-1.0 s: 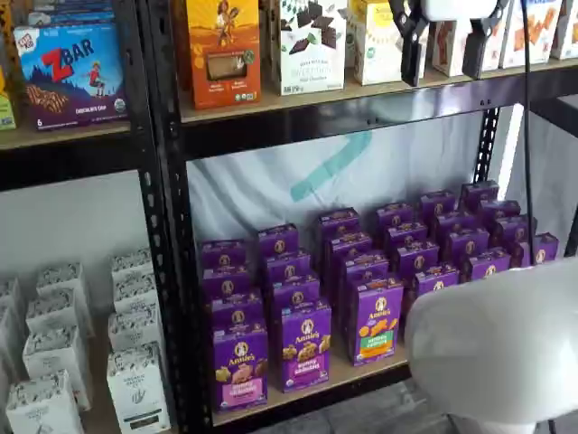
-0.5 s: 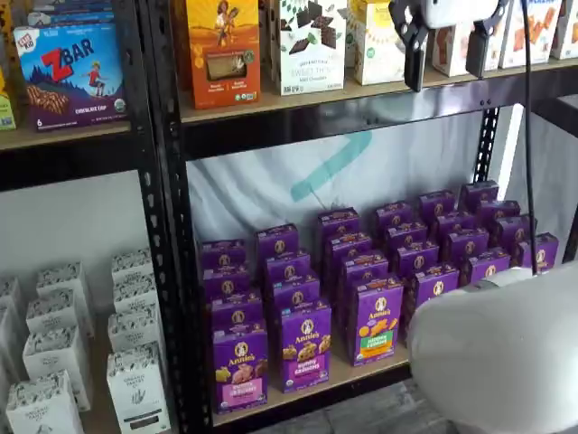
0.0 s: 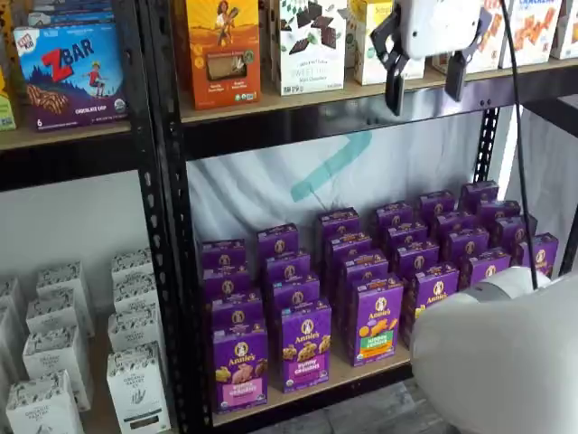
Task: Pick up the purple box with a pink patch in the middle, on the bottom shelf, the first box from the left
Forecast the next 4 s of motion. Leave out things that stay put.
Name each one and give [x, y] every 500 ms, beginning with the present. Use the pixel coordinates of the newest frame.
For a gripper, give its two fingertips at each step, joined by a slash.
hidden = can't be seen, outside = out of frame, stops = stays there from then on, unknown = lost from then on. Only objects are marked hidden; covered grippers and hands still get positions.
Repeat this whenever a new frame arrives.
robot gripper: [397, 116]/[458, 102] [371, 172]/[429, 158] [346, 238]/[397, 228] [323, 293]/[370, 280] [301, 331]/[346, 319] [283, 358]/[326, 346] [273, 353]/[315, 343] [264, 348]/[304, 339] [256, 344]/[295, 336]

